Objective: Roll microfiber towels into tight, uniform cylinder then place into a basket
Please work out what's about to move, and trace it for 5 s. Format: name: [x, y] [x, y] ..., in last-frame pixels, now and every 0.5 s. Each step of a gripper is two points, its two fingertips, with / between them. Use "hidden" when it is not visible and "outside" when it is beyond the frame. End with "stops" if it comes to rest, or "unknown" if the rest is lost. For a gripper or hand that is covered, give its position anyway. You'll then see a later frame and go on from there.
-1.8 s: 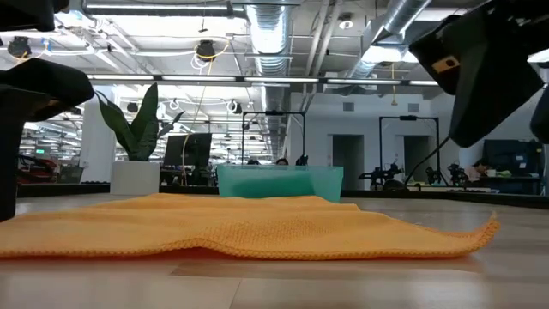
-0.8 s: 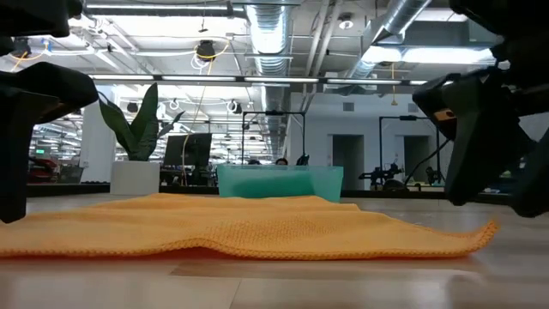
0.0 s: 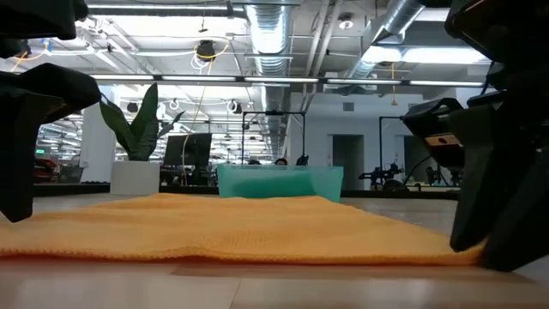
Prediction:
orange microfiber towel: [233, 228] [238, 220] [242, 211] [238, 198] [223, 177] [209, 170] [205, 170] [211, 162] [210, 169] [209, 176] [210, 184]
robot's left gripper: [16, 219]/outside [2, 223]/outside outside outside [0, 28]/outside [105, 108]/[105, 108] [126, 123]/[126, 123] [94, 103]/[94, 103] [143, 108]/[143, 108] [151, 114]/[151, 114] [143, 158]/[143, 158]
robot's right gripper: [494, 292]/[456, 273] [465, 274]/[457, 270] [464, 192]/[463, 191] [465, 61]/[462, 61] outside [339, 113]/[339, 113] [347, 134]/[347, 134] [357, 68]/[357, 68] [352, 120]/[353, 120] [345, 147]/[345, 147] [343, 152]/[343, 151]

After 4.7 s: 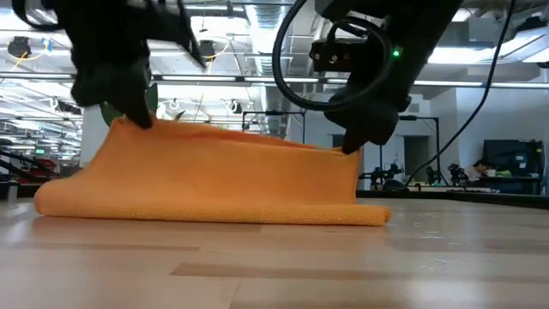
orange microfiber towel: [208, 179] [211, 187] [213, 195] [214, 203] [214, 203] [214, 203] [214, 203] [214, 204] [214, 204] [214, 204] [207, 205]
robot's left gripper: [148, 122]/[148, 122] [142, 172]/[142, 172] [155, 184]/[155, 186] [147, 183]/[146, 196] [142, 137]/[141, 150] [130, 148]/[131, 161] [162, 157]/[166, 160] [174, 184]/[179, 186] [163, 189]/[169, 191] [160, 190]/[168, 191] [145, 196]/[154, 197]
robot's right gripper: [346, 152]/[346, 152] [342, 153]/[342, 153] [341, 157]/[342, 156] [337, 163]/[342, 157] [339, 169]/[345, 156] [409, 130]/[413, 118] [409, 77]/[415, 72] [393, 85]/[399, 81] [326, 110]/[330, 111] [313, 135]/[317, 140] [301, 167]/[305, 171]

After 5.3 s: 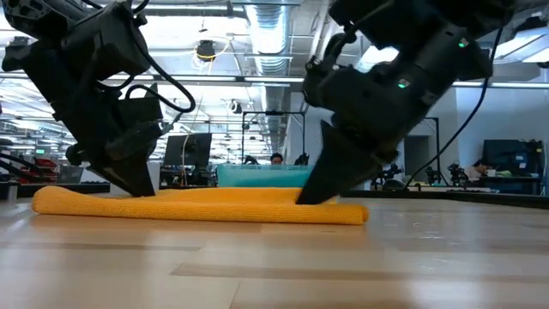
orange microfiber towel: [202, 206] [208, 209] [208, 207] [216, 209] [226, 211] [224, 211] [224, 212] [226, 211] [228, 210] stops
robot's left gripper: [143, 196]/[152, 198] [147, 193]/[155, 195] [174, 177]/[176, 174] [168, 205]/[170, 204] [170, 217]/[168, 215] [169, 218]/[166, 217] [170, 218]/[167, 216] [171, 211]/[164, 209] [197, 171]/[196, 171] [191, 194]/[193, 194] [170, 209]/[175, 208]
robot's right gripper: [296, 204]/[301, 205] [312, 211]/[316, 215] [306, 107]/[310, 114] [325, 173]/[329, 171] [346, 212]/[350, 207] [327, 180]/[333, 177] [294, 196]/[299, 193] [293, 203]/[300, 201] [288, 184]/[295, 182] [294, 188]/[299, 185] [318, 218]/[320, 214]

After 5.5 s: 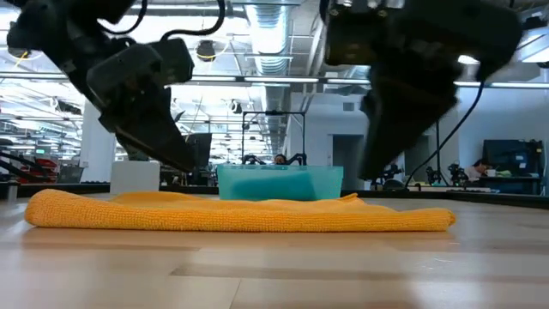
orange microfiber towel: [233, 214] [233, 214] [233, 214] [251, 211] [266, 209] [266, 209] [266, 210] [276, 215] [344, 226] [359, 228] [359, 228]
robot's left gripper: [192, 173]/[194, 169] [185, 150]/[186, 150] [183, 151]/[184, 150] [183, 151]/[185, 152] [176, 157]/[177, 158] [164, 163]/[165, 166] stops
robot's right gripper: [365, 178]/[361, 179] [387, 209]/[383, 207] [356, 201]/[361, 198] [339, 205]/[346, 199] [313, 177]/[319, 171] [229, 149]/[237, 153] [228, 190]/[237, 192] [301, 231]/[304, 231] [423, 191]/[411, 192] [337, 156]/[342, 152] [355, 198]/[363, 195]

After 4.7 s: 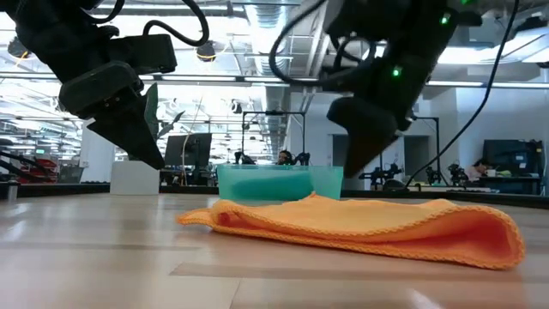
orange microfiber towel: [359, 228] [359, 228] [344, 225] [350, 235] [352, 237] [335, 233] [254, 223] stops
robot's left gripper: [162, 164]/[162, 167] [162, 163]/[163, 166] [172, 162]/[171, 163] [219, 164]/[219, 169] [256, 206]/[258, 213] [236, 215]/[238, 223] [212, 193]/[213, 205] [188, 116]/[184, 127] outside outside [115, 45]/[63, 57]
robot's right gripper: [346, 176]/[352, 171] [353, 201]/[361, 198] [311, 219]/[320, 217] [276, 181]/[284, 181] [336, 151]/[341, 148] [376, 130]/[380, 127] [381, 135]/[385, 131] [402, 129]/[400, 126] outside outside outside

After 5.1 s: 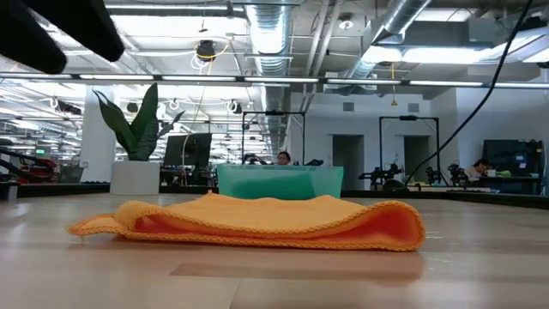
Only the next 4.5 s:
orange microfiber towel: [254, 222] [254, 222] [254, 222] [256, 222] [259, 221] [270, 219] [267, 219] [267, 219] [267, 219] [262, 215]
robot's left gripper: [117, 50]/[67, 62] [128, 119]/[85, 132] [144, 170]/[92, 201] [166, 212]/[117, 251] [159, 218]/[134, 240] [165, 221]/[162, 224] [160, 222]/[159, 224] [159, 221]/[158, 223] [159, 221]/[158, 223] [155, 221]/[153, 223]
robot's right gripper: outside [388, 38]/[362, 51] [382, 41]/[358, 53] [384, 43]/[360, 55] [398, 45]/[374, 61] [453, 171]/[406, 166] [441, 177]/[374, 163] [422, 213]/[373, 188] [419, 254]/[373, 223] [400, 251]/[382, 239]

